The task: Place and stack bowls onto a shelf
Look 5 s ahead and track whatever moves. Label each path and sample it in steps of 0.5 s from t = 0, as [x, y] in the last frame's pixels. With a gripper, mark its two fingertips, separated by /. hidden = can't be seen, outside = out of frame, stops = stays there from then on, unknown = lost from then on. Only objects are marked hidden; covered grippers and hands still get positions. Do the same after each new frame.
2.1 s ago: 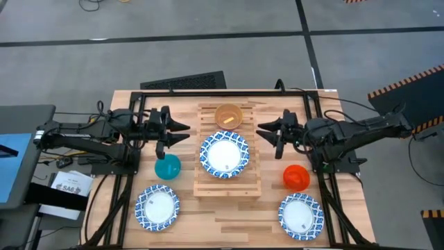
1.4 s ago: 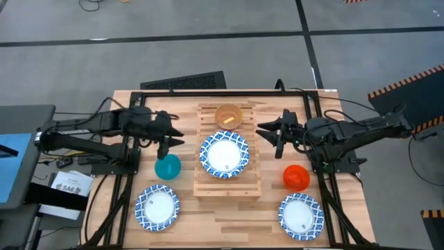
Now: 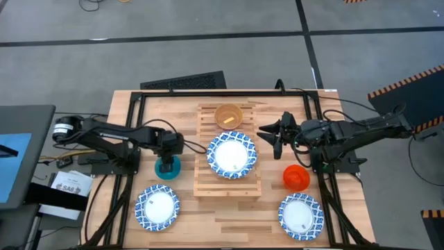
teal bowl: [167, 167] [172, 166] [173, 130] [203, 107] [224, 110] [228, 113] stops
robot's left gripper: [173, 154]/[174, 160] [172, 155]/[173, 155] [167, 121]/[167, 121] [197, 93]/[197, 93] [223, 97]/[223, 97] [225, 102]/[225, 102] [226, 100]/[227, 103] [222, 93]/[225, 99] [221, 90]/[222, 98] [195, 116]/[195, 124] [190, 116]/[190, 125]

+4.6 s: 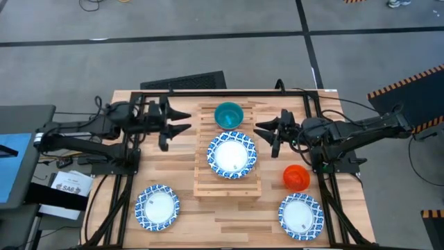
red-orange bowl: [296, 178] [296, 178] [296, 178] [296, 178] [297, 178] [297, 177] [296, 179] [294, 180] [292, 178] [292, 178] [287, 169]
robot's right gripper: [254, 130]/[256, 125] [254, 130]/[256, 125] [271, 126]/[274, 122] [293, 165]/[296, 161] [295, 169]/[299, 166] [293, 171]/[296, 167] [291, 171]/[295, 166] [294, 170]/[297, 165] [295, 169]/[298, 164] [293, 171]/[296, 166] [295, 168]/[295, 168]

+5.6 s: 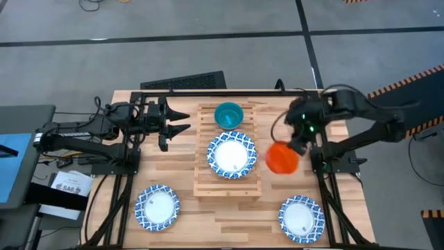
red-orange bowl: [282, 158] [240, 119] [230, 112] stops
robot's left gripper: [190, 116]/[191, 124] [190, 116]/[191, 124] [190, 117]/[191, 125] [190, 118]/[191, 126] [190, 118]/[191, 126] [190, 118]/[191, 126] [190, 116]/[191, 124] [190, 118]/[191, 126] [190, 118]/[191, 126] [175, 168]/[173, 175] [166, 181]/[165, 188]
robot's right gripper: [288, 149]/[288, 149] [245, 111]/[245, 111] [239, 108]/[240, 108] [239, 107]/[240, 106] [237, 107]/[241, 105] [243, 107]/[248, 102] [262, 121]/[266, 115] [259, 127]/[259, 120] [255, 131]/[255, 123] [263, 127]/[262, 120] [261, 130]/[261, 122]

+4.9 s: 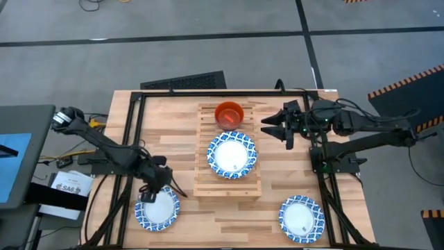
blue patterned paper plate: [157, 208] [157, 206] [157, 209] [162, 211] [193, 184] [227, 152] [230, 154] stops
robot's left gripper: [164, 183]/[162, 190] [159, 181]/[157, 189] [161, 186]/[160, 191] [156, 198]/[156, 198] [179, 164]/[179, 164] [214, 135]/[214, 135] [219, 135]/[219, 136] [223, 129]/[224, 134] [209, 98]/[210, 106] [194, 122]/[192, 131] [190, 123]/[189, 132]

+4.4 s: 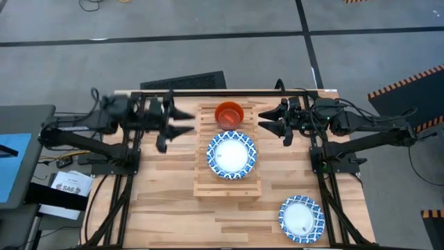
blue patterned paper plate: [302, 219] [302, 219] [302, 219] [302, 219] [302, 219] [300, 220] [299, 222] [270, 192] [242, 163] [231, 152] [231, 153]
robot's left gripper: [195, 116]/[195, 125] [190, 123]/[189, 132] [190, 123]/[189, 132] [191, 124]/[190, 133] [191, 123]/[190, 132] [191, 122]/[191, 130] [191, 120]/[191, 129] [190, 119]/[190, 128] [186, 117]/[186, 126] [172, 117]/[172, 126] [171, 119]/[171, 129]
robot's right gripper: [259, 123]/[259, 115] [259, 123]/[259, 115] [269, 138]/[269, 132] [299, 188]/[303, 182] [306, 199]/[311, 194] [305, 202]/[310, 196] [305, 208]/[305, 207] [299, 196]/[299, 196] [248, 145]/[248, 145] stops

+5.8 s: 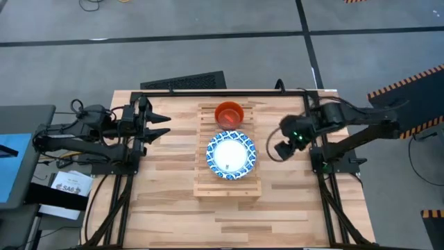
robot's left gripper: [170, 119]/[170, 128] [180, 120]/[179, 129] [181, 121]/[181, 125] [177, 138]/[177, 138] [170, 141]/[170, 141] [172, 140]/[172, 140] [175, 145]/[175, 145] stops
robot's right gripper: [277, 155]/[285, 150] [272, 152]/[276, 146] [262, 137]/[263, 130] [262, 128]/[262, 128] [263, 131]/[263, 131] [269, 149]/[269, 149] [274, 142]/[274, 142] [279, 148]/[279, 148] stops

